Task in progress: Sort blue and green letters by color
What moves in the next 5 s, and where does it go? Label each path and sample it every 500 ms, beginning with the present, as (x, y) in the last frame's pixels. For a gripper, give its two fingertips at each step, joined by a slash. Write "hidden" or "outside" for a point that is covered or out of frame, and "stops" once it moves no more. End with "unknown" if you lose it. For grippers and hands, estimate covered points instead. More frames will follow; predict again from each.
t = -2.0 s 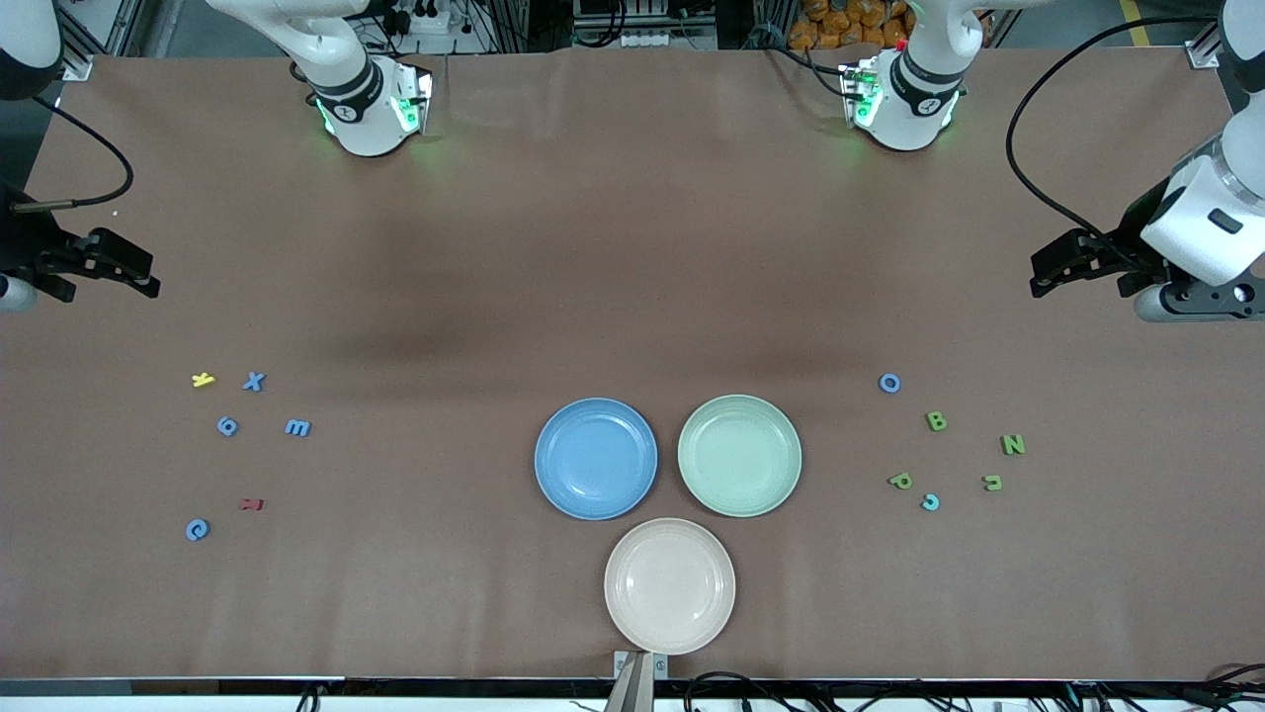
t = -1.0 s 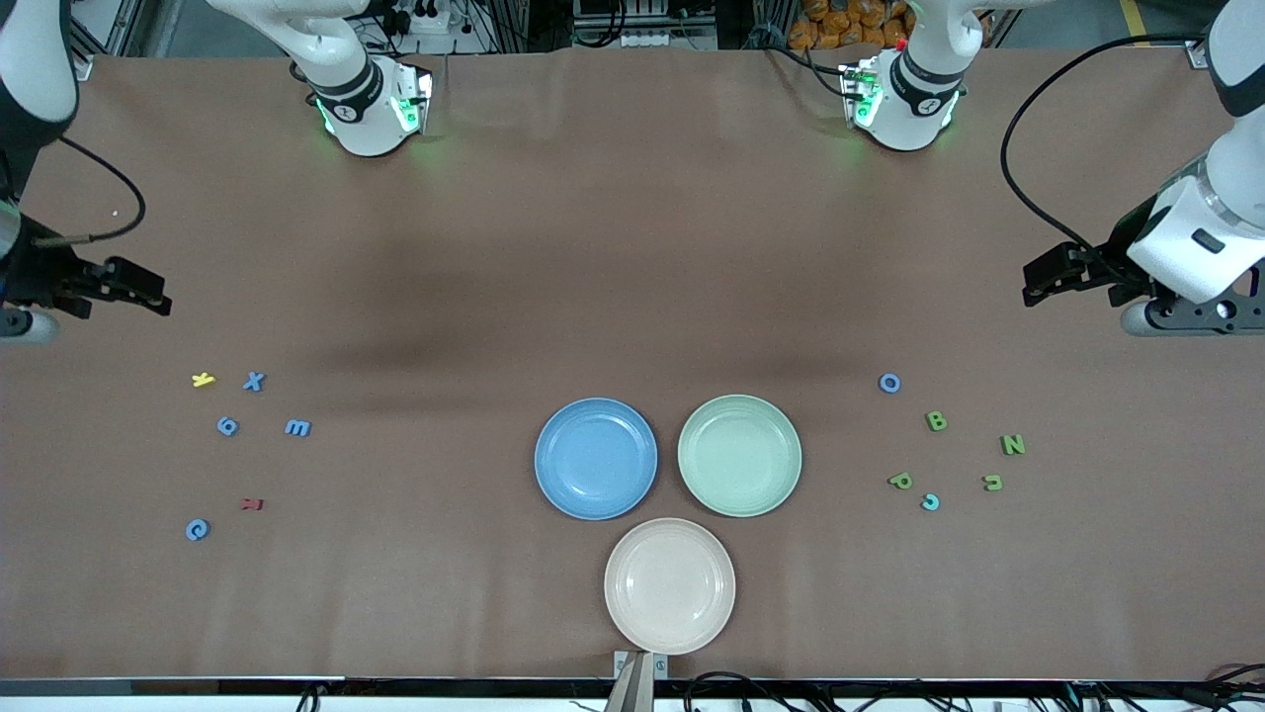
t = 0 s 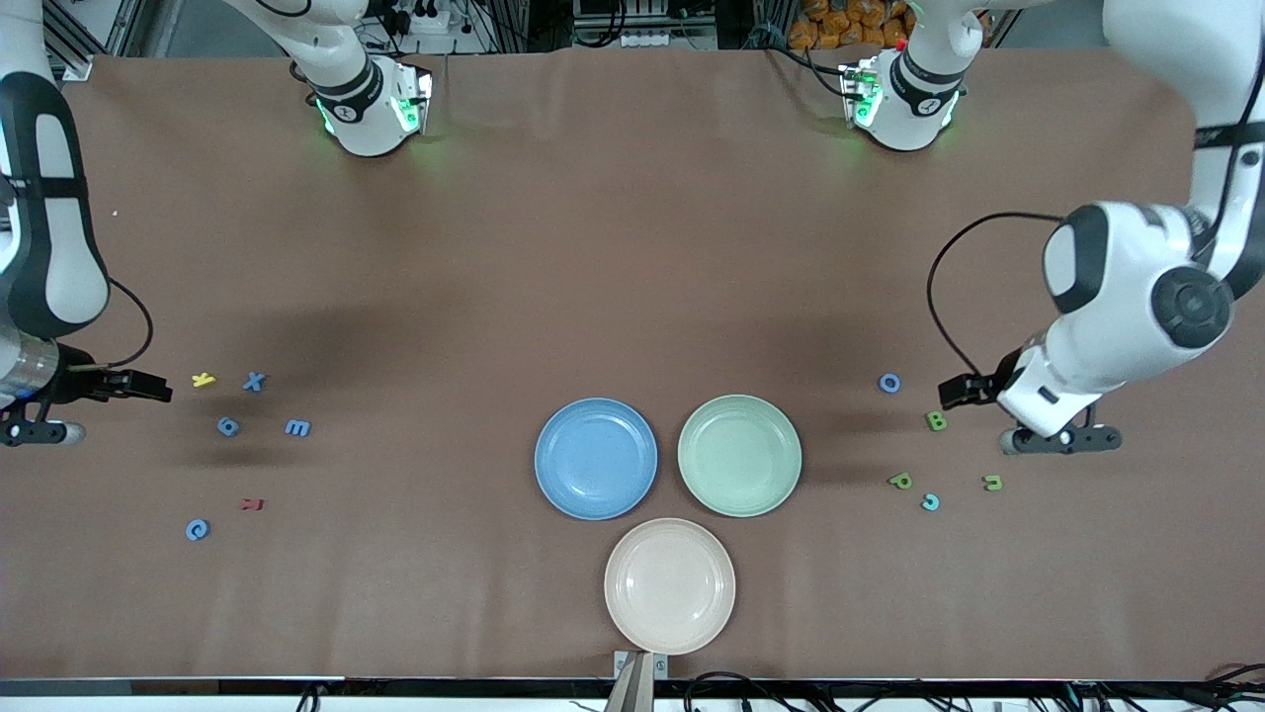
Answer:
blue letter X: (253, 380) (253, 380) (253, 380) hidden hidden hidden hidden hidden (322, 415) (371, 421) (464, 427)
green letter B: (935, 419) hidden hidden (935, 419) (932, 420) (895, 423) (858, 426) (820, 430) (776, 436) (759, 439) (759, 439)
robot's left gripper: (947, 404)/(1007, 402) (908, 436)/(960, 434) (903, 427)/(954, 427) (907, 420)/(957, 420) (921, 422)/(947, 423) (933, 428)/(949, 429) (912, 439)/(929, 439) (812, 431)/(829, 429) (760, 435)/(776, 431) (753, 447)/(799, 434) (829, 451)/(883, 442)
robot's right gripper: (110, 395)/(167, 395) (164, 401)/(216, 403) (206, 391)/(254, 398) (226, 385)/(272, 393) (230, 380)/(275, 391) (232, 381)/(273, 391) (245, 386)/(261, 390) (252, 389)/(267, 392) (273, 417)/(289, 422) (369, 428)/(384, 435) (457, 431)/(469, 440)

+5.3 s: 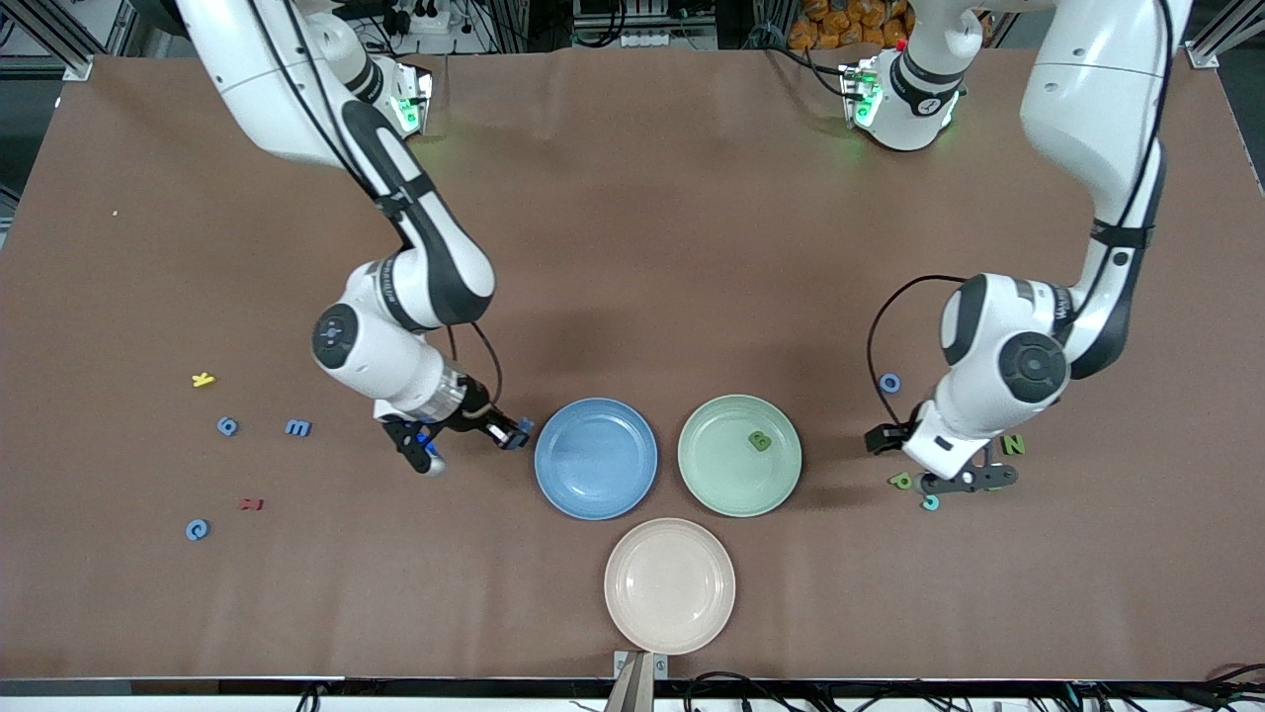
blue letter X: (524, 427) (552, 449) (561, 464) stops
green letter N: (1012, 443) hidden (1012, 443) (1012, 443) (1012, 443) (1012, 443) (1001, 442) (911, 434) (822, 427) (765, 422) (772, 443)
robot's left gripper: (875, 450)/(930, 443) (962, 442)/(1020, 443) (986, 434)/(1042, 437) (992, 440)/(1045, 446) (986, 445)/(1037, 451) (999, 450)/(1019, 453) (996, 456)/(1015, 460) (947, 456)/(967, 458) (829, 442)/(848, 439) (768, 430)/(785, 424) (762, 442)/(800, 428)
robot's right gripper: (513, 429)/(523, 440) (549, 444)/(558, 458) (542, 434)/(566, 472) (485, 434)/(519, 469) (342, 436)/(390, 452) (246, 431)/(297, 436) (257, 431)/(307, 434) (266, 428)/(315, 432) (273, 426)/(318, 430) (287, 429)/(308, 431) (336, 439)/(356, 444)

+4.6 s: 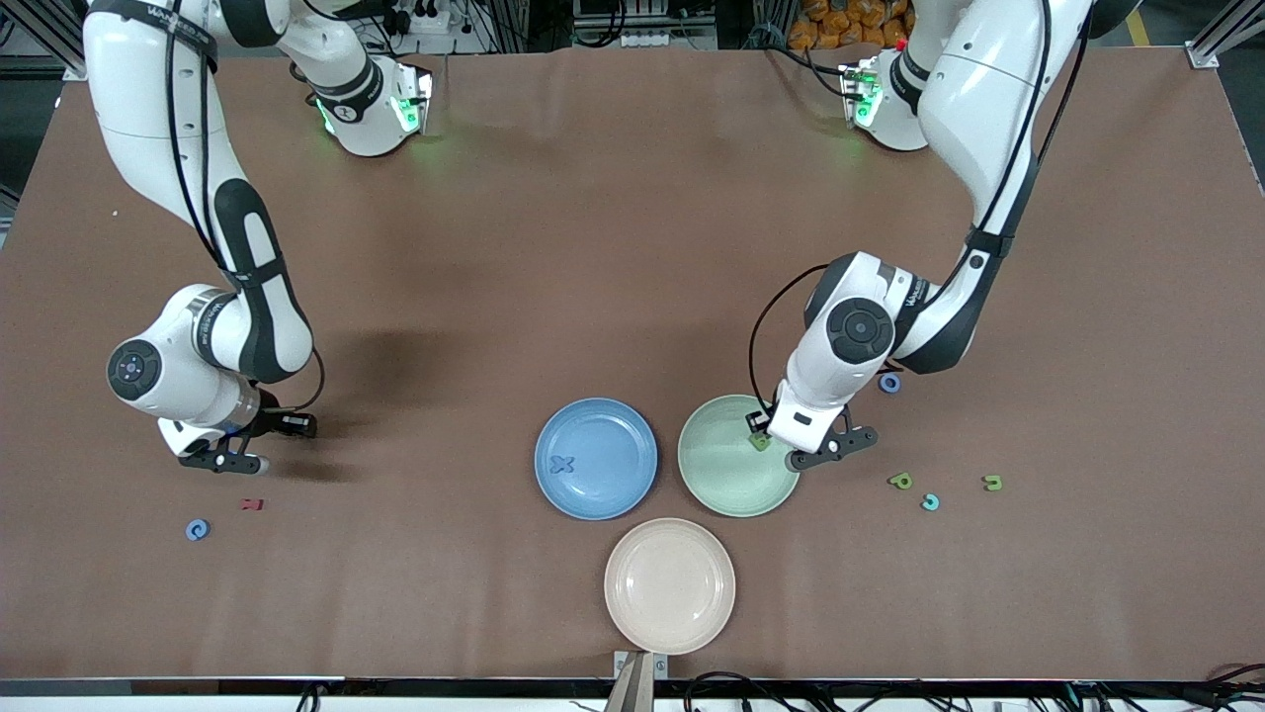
blue letter E: hidden hidden (508, 453) (545, 455) (588, 458) stops
green letter N: (761, 425) (775, 447) (775, 447) (775, 447) (775, 447) (775, 447) (775, 447) (775, 447) (775, 447) hidden hidden
green letter P: (899, 479) (899, 479) (899, 479) (899, 479) (899, 479) (899, 479) (899, 479) (896, 477) (877, 475) (791, 449) (760, 448)
robot's left gripper: (766, 432)/(783, 426) (762, 444)/(807, 428) (827, 462)/(880, 454) (871, 462)/(925, 464) (883, 465)/(935, 472) (876, 471)/(928, 478) (879, 476)/(919, 483) (885, 481)/(907, 485) (873, 481)/(895, 485) (787, 454)/(809, 452) (756, 441)/(779, 437)
robot's right gripper: (290, 429)/(311, 431) (351, 449)/(371, 454) (446, 449)/(464, 459) (550, 443)/(565, 457) (568, 438)/(593, 466) (479, 446)/(521, 473) (353, 462)/(405, 474) (252, 460)/(308, 454) (207, 449)/(259, 426) (192, 444)/(235, 408) (201, 447)/(243, 410)

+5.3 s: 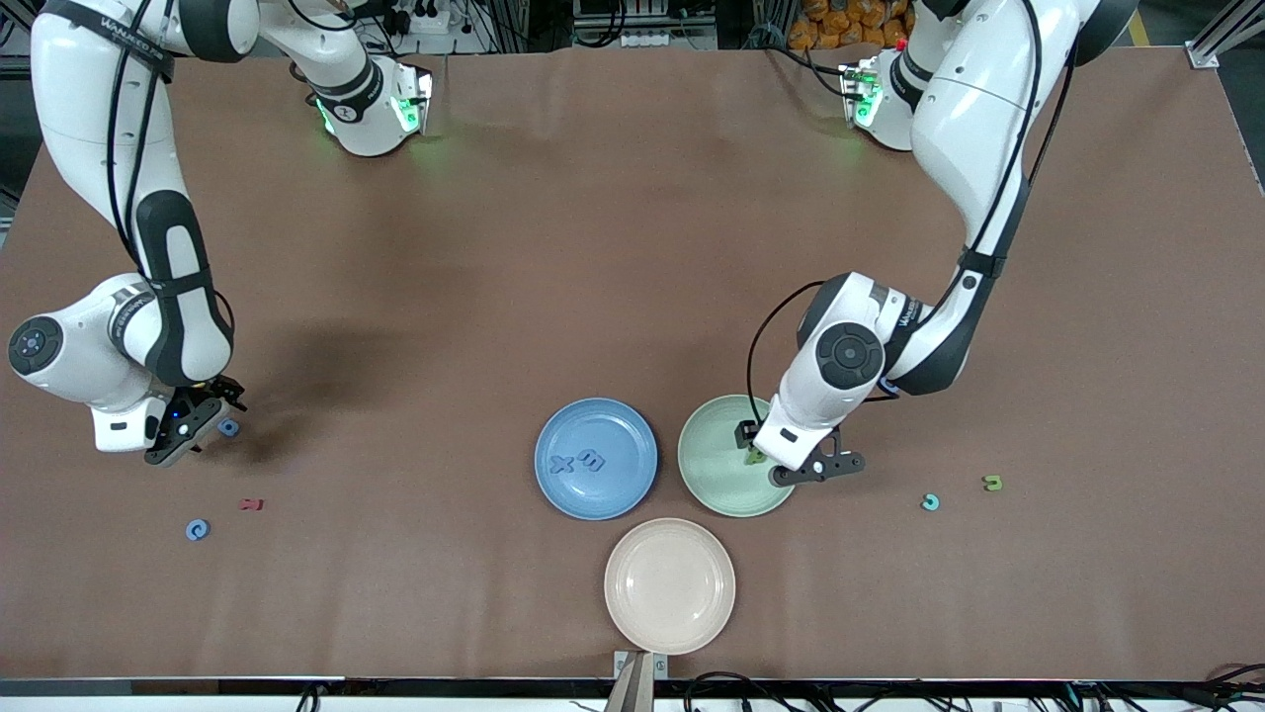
small blue rounded letter: (227, 425) (229, 427) (238, 437) (248, 447) (281, 460) (379, 480) (501, 458) (573, 439) stops
small green letter U: (992, 481) (992, 481) (992, 481) (992, 481) (992, 481) (992, 481) (992, 481) (982, 487) hidden (763, 445) (759, 449)
robot's left gripper: (751, 446)/(796, 437) (827, 464)/(882, 462) (926, 467)/(983, 474) (975, 467)/(1031, 476) (964, 473)/(1018, 483) (971, 479)/(1014, 486) (983, 484)/(999, 486) (969, 492)/(986, 495) (864, 478)/(881, 477) (767, 447)/(783, 443) (759, 452)/(805, 440)
robot's right gripper: (199, 445)/(241, 408) (204, 447)/(246, 410) (211, 440)/(237, 417) (214, 436)/(227, 425) (265, 469)/(278, 459) (376, 478)/(390, 471) (496, 454)/(511, 452) (569, 439)/(583, 443) (547, 437)/(590, 451) (425, 472)/(474, 482) (281, 502)/(335, 497)

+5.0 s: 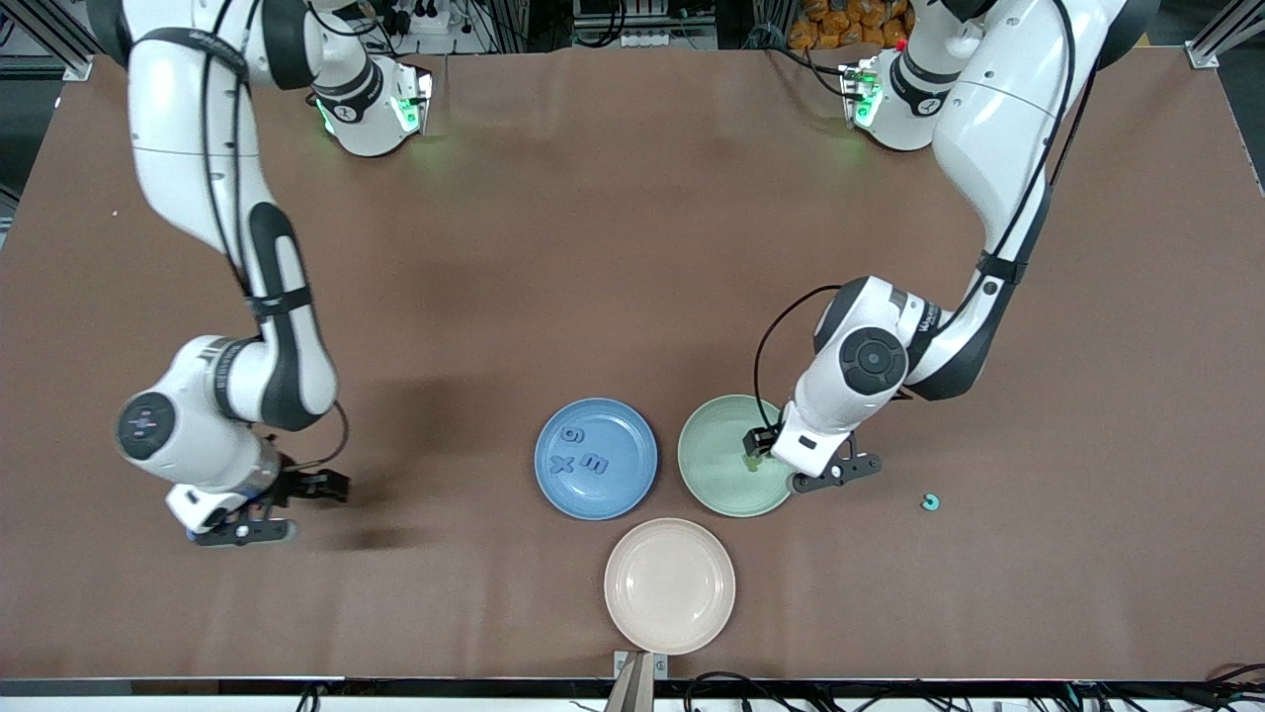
blue letter G: hidden (196, 528) (196, 528) (196, 528) (196, 528) (197, 528) (198, 528) hidden hidden hidden (512, 478)
robot's left gripper: (758, 452)/(803, 440) (841, 464)/(897, 461) (957, 457)/(1017, 462) (989, 406)/(1056, 408) (1001, 342)/(1073, 344) (1035, 278)/(1116, 279) (1041, 248)/(1124, 250) (1049, 250)/(1132, 250) (1051, 255)/(1134, 255) (1050, 267)/(1132, 267) (1050, 271)/(1132, 271)
robot's right gripper: (285, 502)/(339, 497) (189, 507)/(247, 498) (168, 524)/(225, 513) (169, 533)/(226, 522) (166, 530)/(221, 520) (172, 531)/(227, 521) (187, 534)/(212, 530) (216, 530)/(236, 526) (275, 524)/(294, 523) (380, 511)/(398, 516) (507, 473)/(523, 483)

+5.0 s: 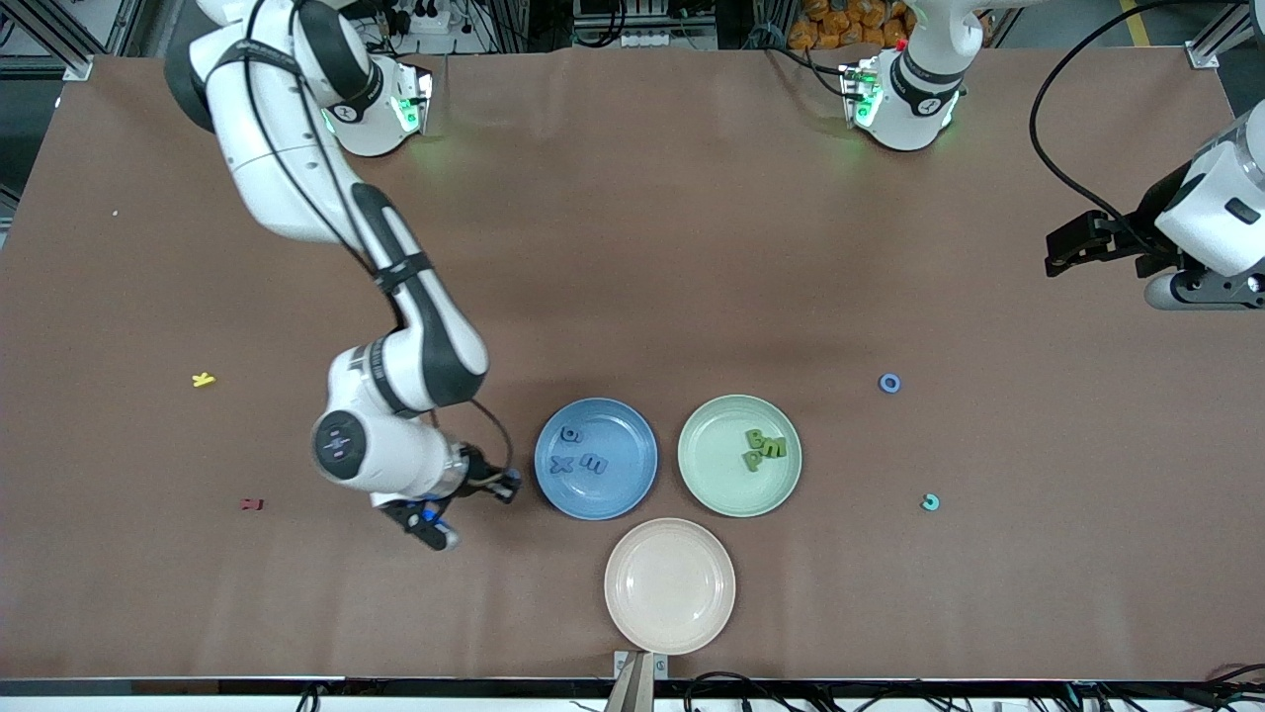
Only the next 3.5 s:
blue letter G: (510, 479) (615, 464) (625, 468) stops
robot's right gripper: (503, 474)/(519, 484) (615, 455)/(626, 473) (605, 442)/(630, 486) (555, 450)/(589, 489) (481, 468)/(522, 500) (336, 464)/(385, 481) (274, 418)/(331, 425) (191, 341)/(258, 342)

